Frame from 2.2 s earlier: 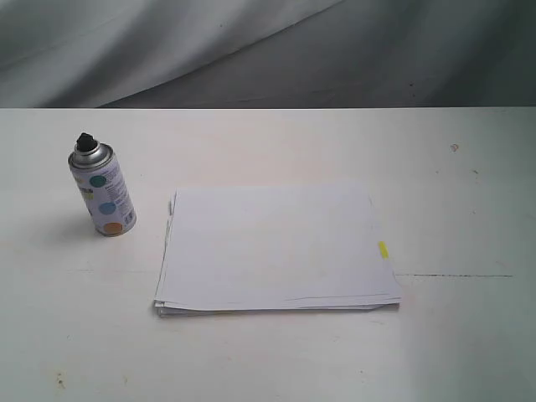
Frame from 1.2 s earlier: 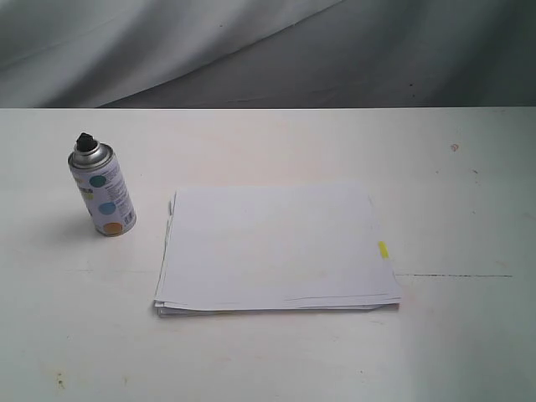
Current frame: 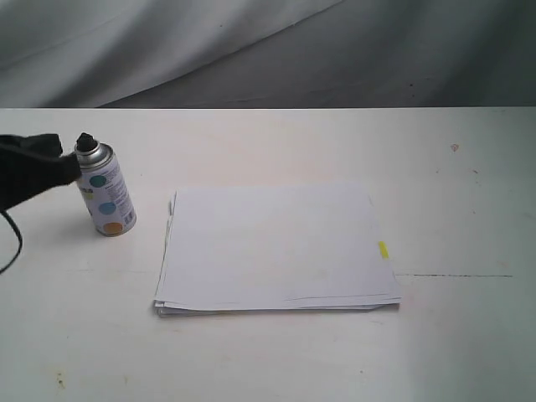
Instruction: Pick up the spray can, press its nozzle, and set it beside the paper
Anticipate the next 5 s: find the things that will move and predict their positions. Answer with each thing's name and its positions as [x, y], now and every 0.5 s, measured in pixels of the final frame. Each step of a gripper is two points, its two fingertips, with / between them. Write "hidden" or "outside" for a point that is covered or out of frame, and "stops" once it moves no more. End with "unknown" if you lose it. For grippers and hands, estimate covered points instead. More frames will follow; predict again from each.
robot's left gripper: [57, 146]/[57, 146] [62, 199]/[62, 199] [64, 230]/[64, 230] [56, 233]/[84, 231] [41, 213]/[117, 212] [54, 200]/[128, 199] [60, 200]/[133, 199] [73, 193]/[143, 191] [61, 190]/[132, 184] [59, 187]/[130, 181] [74, 190]/[120, 187]

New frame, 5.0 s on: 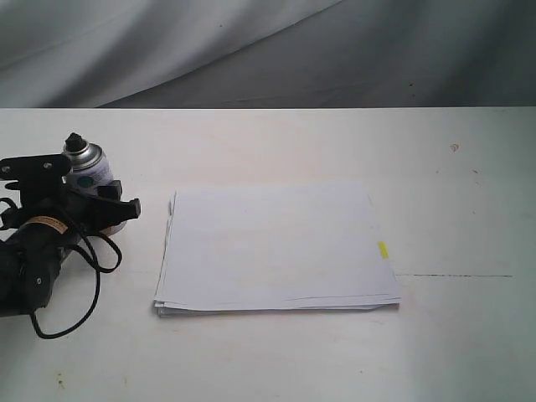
spray can with coloured dots: [95, 185] [73, 148] [52, 111] [44, 84] [49, 77] [57, 84] [71, 101] [124, 161] [167, 196] [172, 193] [170, 190]
robot's left gripper: [74, 190]/[120, 187] [80, 191]/[125, 189] [56, 137]/[107, 134] outside/[57, 82] [27, 70]/[87, 82] [24, 66]/[85, 91] [20, 85]/[85, 119] [138, 149]/[182, 191] [168, 193]/[199, 232] [156, 176]/[186, 217] [160, 181]/[192, 221]

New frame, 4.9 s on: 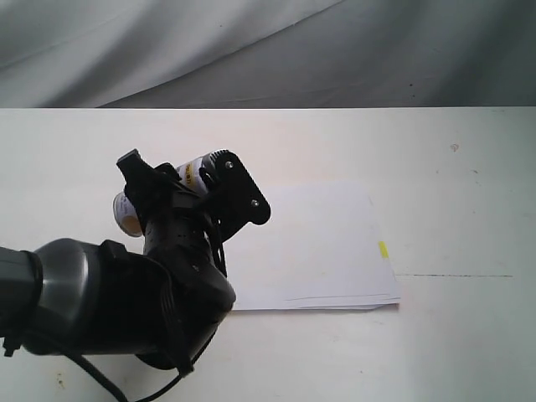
robot's left gripper: [162, 179]/[193, 219] [160, 181]/[191, 222] [161, 180]/[192, 221] [161, 180]/[192, 220] [162, 179]/[193, 219] [162, 179]/[193, 219] [157, 175]/[187, 217] [157, 174]/[186, 216] [157, 174]/[185, 216] [155, 176]/[184, 219] [154, 179]/[182, 221]
robot's right gripper: outside outside outside outside outside outside outside [393, 97]/[393, 97] [318, 154]/[318, 154] [257, 169]/[257, 169] [248, 163]/[248, 163]

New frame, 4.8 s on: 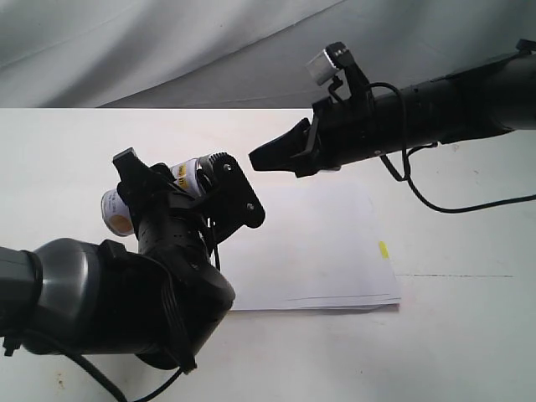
spray can with coloured dots: [162, 190] [162, 190] [162, 190] [162, 190] [162, 190] [148, 197] [147, 197] [150, 196] [161, 191] [162, 191] [162, 168]
robot's left gripper: [154, 178]/[182, 221] [154, 179]/[182, 221] [154, 179]/[182, 221] [154, 179]/[182, 221] [154, 179]/[182, 221] [140, 185]/[170, 227] [139, 185]/[170, 226] [140, 185]/[170, 227] [152, 180]/[179, 223] [152, 180]/[180, 223] [153, 158]/[196, 193]
robot's right gripper: [252, 161]/[252, 161] [244, 167]/[244, 167] [239, 171]/[239, 171] [242, 170]/[242, 170] [234, 172]/[234, 172] [212, 184]/[212, 184] [212, 184]/[212, 184] [212, 183]/[212, 183] [268, 165]/[268, 165] stops

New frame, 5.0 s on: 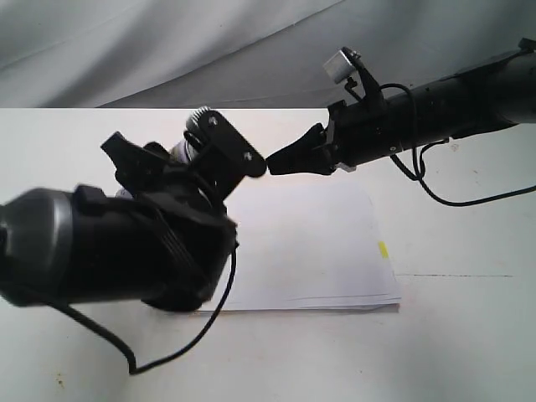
spray can with coloured dots: [166, 174] [117, 93] [80, 98] [45, 159] [61, 194] [60, 194] [64, 171] [69, 145] [73, 120] [72, 172] [74, 210]
robot's left gripper: [153, 165]/[194, 201] [81, 78]/[143, 85] [67, 110]/[123, 112] [19, 167]/[77, 158] [36, 203]/[91, 197] [32, 202]/[88, 196] [29, 172]/[87, 169] [48, 119]/[105, 115] [53, 124]/[104, 118] [49, 171]/[97, 174] [53, 209]/[100, 213]
robot's right gripper: [267, 166]/[267, 166] [280, 141]/[280, 141] [289, 141]/[289, 141] stops

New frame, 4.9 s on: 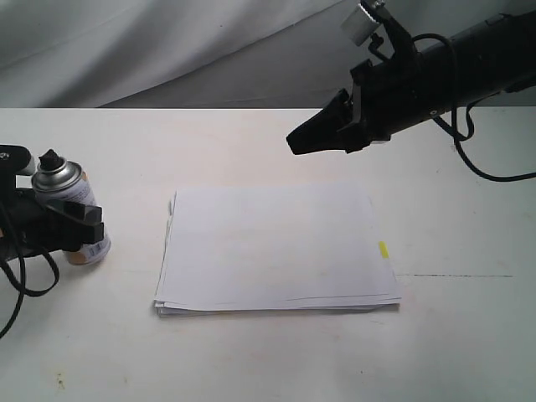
robot's left gripper: [52, 210]/[99, 214] [58, 206]/[104, 208] [61, 211]/[106, 212] [61, 212]/[106, 214] [55, 210]/[111, 212] [5, 138]/[71, 140] outside outside stops
robot's right gripper: [290, 145]/[290, 145] [290, 145]/[290, 145] [290, 145]/[290, 145] [290, 145]/[290, 145] [290, 145]/[290, 145] [290, 145]/[290, 145] [290, 145]/[290, 145] [290, 140]/[290, 140] [322, 49]/[322, 49] outside outside

